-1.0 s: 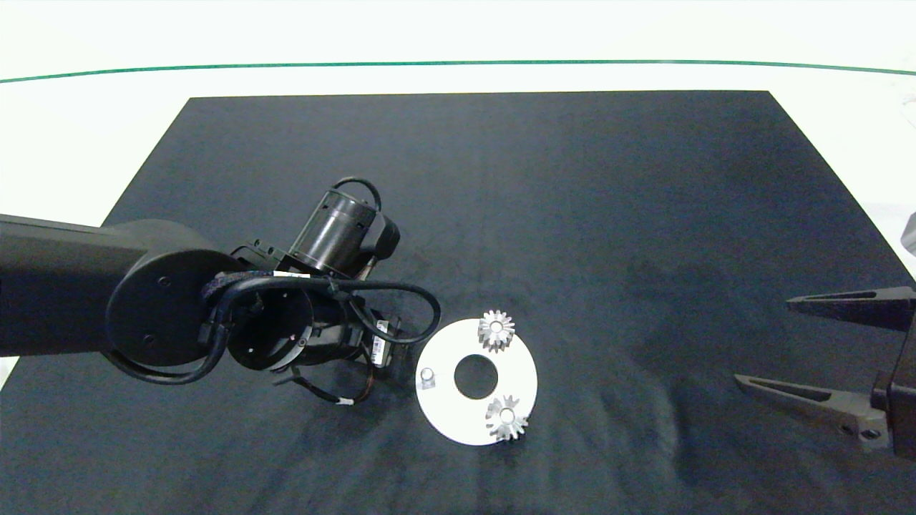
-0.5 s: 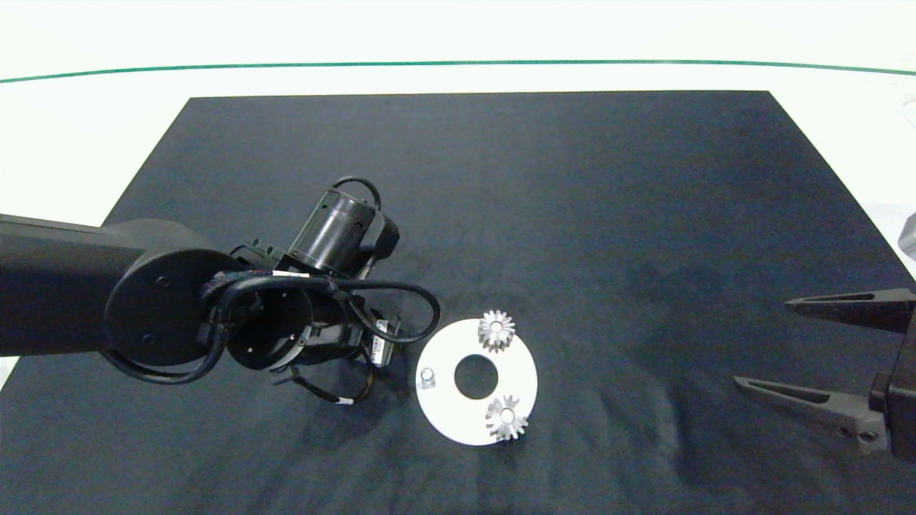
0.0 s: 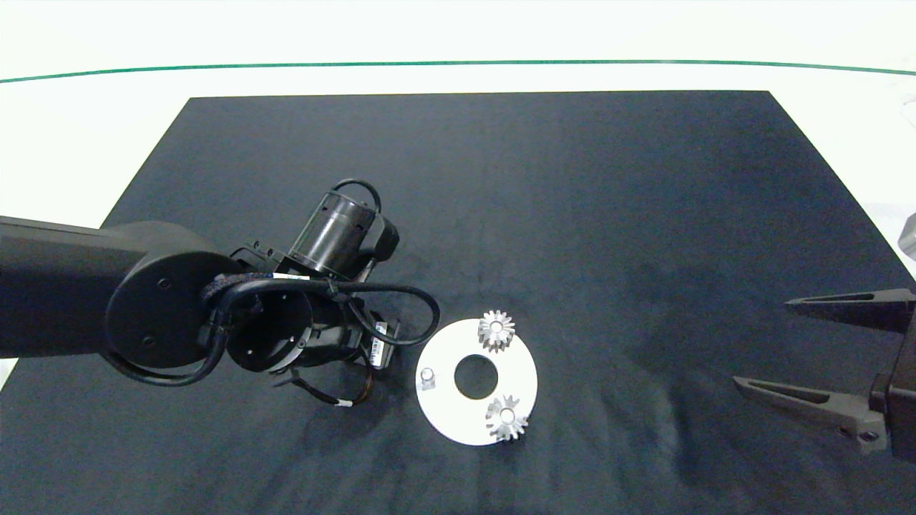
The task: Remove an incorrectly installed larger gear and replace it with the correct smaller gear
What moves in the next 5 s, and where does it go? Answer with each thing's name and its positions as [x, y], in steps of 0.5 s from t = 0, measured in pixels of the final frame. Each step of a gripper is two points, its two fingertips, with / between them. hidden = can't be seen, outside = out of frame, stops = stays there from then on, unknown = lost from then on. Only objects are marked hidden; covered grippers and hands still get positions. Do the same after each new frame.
robot's left gripper: [336, 320]/[386, 334] [341, 322]/[379, 333] [342, 320]/[375, 330] [338, 314]/[372, 324] [316, 306]/[395, 328] [299, 313]/[381, 339] [316, 312]/[397, 331] [331, 316]/[409, 331] [333, 320]/[407, 335] [336, 319]/[400, 332] [338, 320]/[389, 330]

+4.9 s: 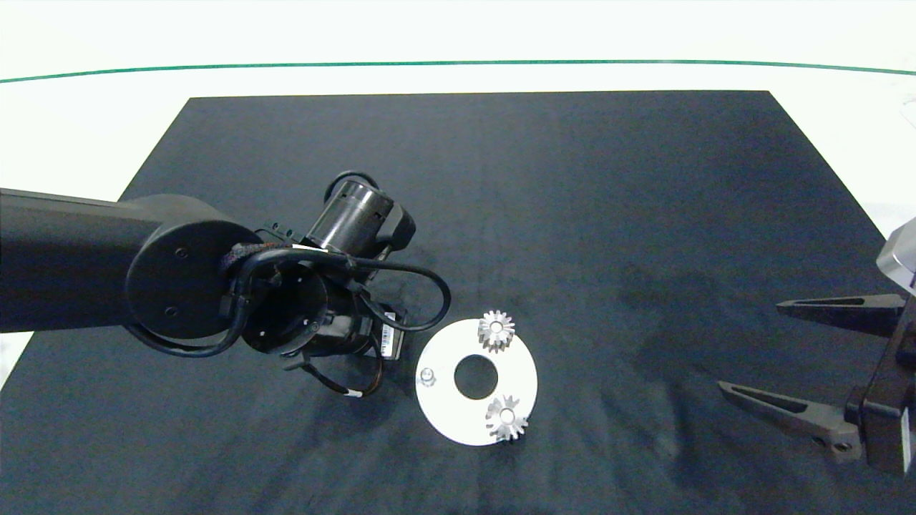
robot's left gripper: [339, 321]/[394, 332] [342, 323]/[384, 331] [348, 325]/[378, 331] [355, 326]/[373, 330] [360, 325]/[369, 326] [368, 341]/[378, 344] [410, 366]/[420, 370] [415, 363]/[425, 366] [396, 360]/[437, 376] [374, 350]/[457, 379] [279, 308]/[377, 320]
robot's right gripper: [722, 379]/[779, 304] [719, 376]/[777, 302] [719, 378]/[776, 304] [719, 377]/[776, 304] [718, 378]/[775, 304] [717, 372]/[775, 299] [727, 361]/[787, 288] [737, 342]/[800, 268] [737, 344]/[799, 269] [738, 342]/[801, 268] [792, 293]/[884, 236]

